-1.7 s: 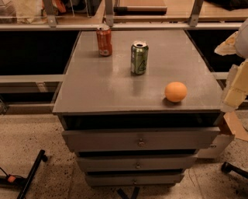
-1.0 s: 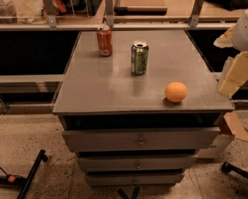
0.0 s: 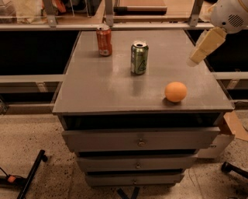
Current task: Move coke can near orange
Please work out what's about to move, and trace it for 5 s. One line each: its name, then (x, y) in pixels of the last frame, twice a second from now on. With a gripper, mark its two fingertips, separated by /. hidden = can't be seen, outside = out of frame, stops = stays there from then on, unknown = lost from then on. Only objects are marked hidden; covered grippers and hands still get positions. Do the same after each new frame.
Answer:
robot gripper with cream fingers: (190, 65)/(192, 54) (180, 59)/(183, 48) (176, 57)/(179, 46) (171, 55)/(175, 45) (157, 52)/(161, 43) (145, 51)/(150, 41) (139, 50)/(144, 41) (133, 47)/(138, 38) (129, 39)/(134, 31) (124, 33)/(129, 25) (115, 28)/(121, 21)

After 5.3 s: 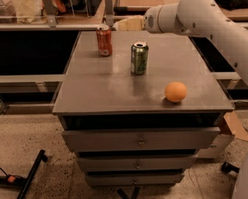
robot gripper with cream fingers: (115, 26)/(121, 20) (112, 27)/(118, 20) (106, 28)/(112, 21) (102, 28)/(108, 21) (99, 28)/(105, 21) (100, 28)/(106, 20) (102, 31)/(107, 23) (100, 33)/(104, 24) (96, 35)/(100, 26) (94, 38)/(99, 28) (94, 41)/(99, 31)

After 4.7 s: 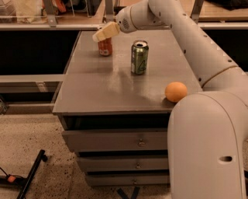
red coke can: (104, 40) (104, 40) (104, 40) (104, 40) (103, 41) (103, 41) (103, 41) (104, 40) (104, 37) (105, 32) (106, 24)
robot gripper with cream fingers: (94, 38)/(99, 29) (95, 42)/(99, 31) (95, 45)/(100, 34) (94, 46)/(98, 36) (94, 45)/(97, 37) (95, 42)/(98, 37) (96, 41)/(98, 36) (97, 40)/(99, 35) (98, 37)/(100, 32) (98, 32)/(100, 27) (99, 24)/(101, 19)

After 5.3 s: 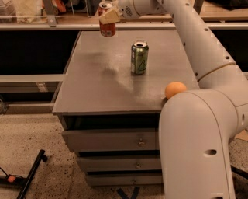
red coke can: (107, 19) (111, 15) (117, 13) (123, 11) (129, 9) (135, 9) (143, 11) (152, 14) (160, 19) (162, 33) (166, 52)
robot gripper with cream fingers: (100, 19)/(102, 14) (104, 15)/(105, 10) (110, 13)/(111, 8) (115, 11)/(117, 6) (121, 9)/(122, 4) (127, 9)/(128, 4) (136, 10)/(137, 5) (145, 14)/(146, 8) (152, 19)/(153, 13) (155, 33)/(156, 26) (159, 51)/(160, 44)

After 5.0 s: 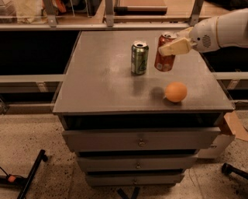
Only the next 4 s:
red coke can: (166, 52) (165, 56) (164, 61) (161, 64) (160, 66) stops
robot gripper with cream fingers: (159, 51)/(160, 44) (158, 56)/(159, 48) (157, 61)/(158, 53) (155, 64)/(156, 56) (154, 67)/(154, 58) (154, 68)/(154, 59) (153, 68)/(154, 60) (154, 78)/(155, 56) (153, 76)/(154, 55)

